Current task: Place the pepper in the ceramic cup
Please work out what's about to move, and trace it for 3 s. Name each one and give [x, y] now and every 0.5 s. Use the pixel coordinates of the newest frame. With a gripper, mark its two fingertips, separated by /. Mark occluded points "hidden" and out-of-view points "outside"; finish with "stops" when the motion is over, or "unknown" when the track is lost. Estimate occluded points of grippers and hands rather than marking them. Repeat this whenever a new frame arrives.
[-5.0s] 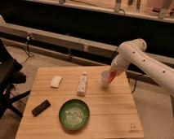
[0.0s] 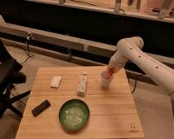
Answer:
robot's right gripper: [112, 73]/[111, 72] [112, 73]/[111, 72] [112, 73]/[111, 72] [114, 74]/[109, 72] [114, 74]/[110, 72] [109, 74]/[107, 72] [113, 77]/[101, 71]

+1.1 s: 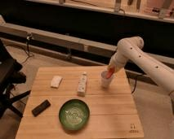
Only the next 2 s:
robot's right gripper: [112, 73]/[111, 72] [114, 74]/[109, 71] [113, 73]/[110, 72] [110, 74]/[106, 72] [114, 77]/[100, 71]

